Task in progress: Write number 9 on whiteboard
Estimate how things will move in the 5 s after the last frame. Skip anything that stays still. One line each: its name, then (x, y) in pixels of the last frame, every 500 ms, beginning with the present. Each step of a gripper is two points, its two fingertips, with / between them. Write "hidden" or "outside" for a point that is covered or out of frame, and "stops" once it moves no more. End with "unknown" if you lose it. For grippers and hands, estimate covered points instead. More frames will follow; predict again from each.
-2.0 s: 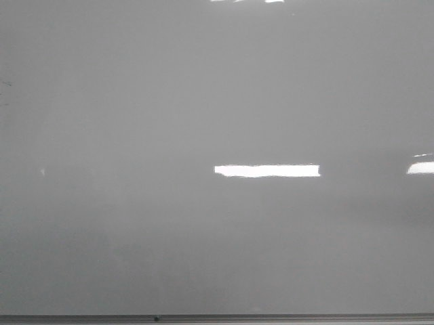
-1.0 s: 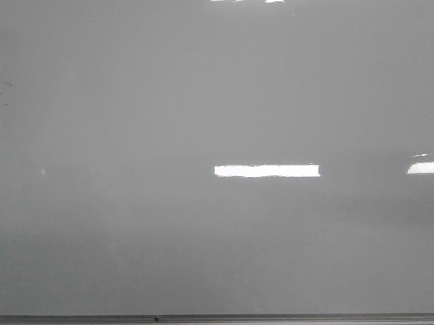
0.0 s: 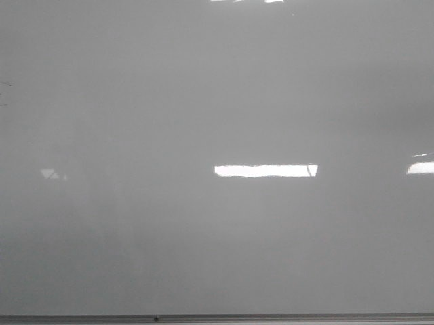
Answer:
black whiteboard marker with red magnet: hidden hidden hidden hidden hidden hidden hidden hidden hidden (173, 93) (205, 115)
left gripper: outside outside outside outside outside outside outside outside outside (132, 166)/(143, 150) (160, 191)/(172, 175)
right gripper: outside outside outside outside outside outside outside outside outside (393, 93)/(356, 51) (306, 111)/(287, 68)

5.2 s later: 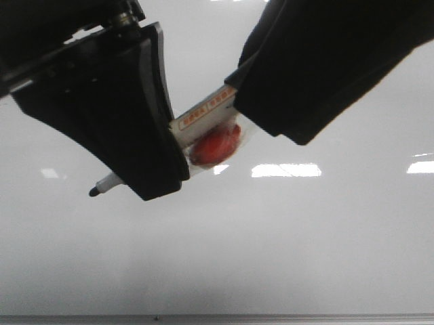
black whiteboard marker with red magnet: (207, 117) (209, 117) (263, 105) (408, 39) hidden (301, 27) (278, 70) (283, 118) (286, 144) (288, 97) (312, 84)
left gripper: (163, 193)/(176, 177) (164, 194)/(177, 178) (155, 195)/(171, 177) outside outside outside outside outside outside outside (225, 102)/(231, 79)
right gripper: (256, 121)/(248, 78) (256, 107)/(239, 76) (264, 114)/(245, 85) outside outside (330, 31)/(324, 25) (298, 81)/(294, 68) (307, 132)/(302, 117) (318, 159)/(312, 139) (349, 112)/(338, 82) (400, 98)/(375, 66)

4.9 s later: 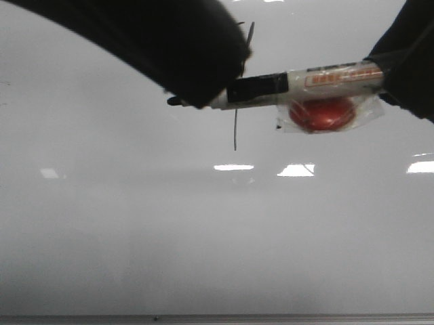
black whiteboard marker with red magnet: (313, 85) (304, 77) (263, 79) hidden hidden hidden (2, 55) (1, 65) stops
left gripper: (214, 96)/(227, 71) (266, 123)/(247, 110) (217, 116)/(205, 104) outside outside outside (15, 76)/(3, 87) outside outside outside outside
right gripper: (400, 98)/(376, 68) (398, 96)/(370, 61) (422, 85)/(389, 62) outside outside outside outside outside outside outside outside

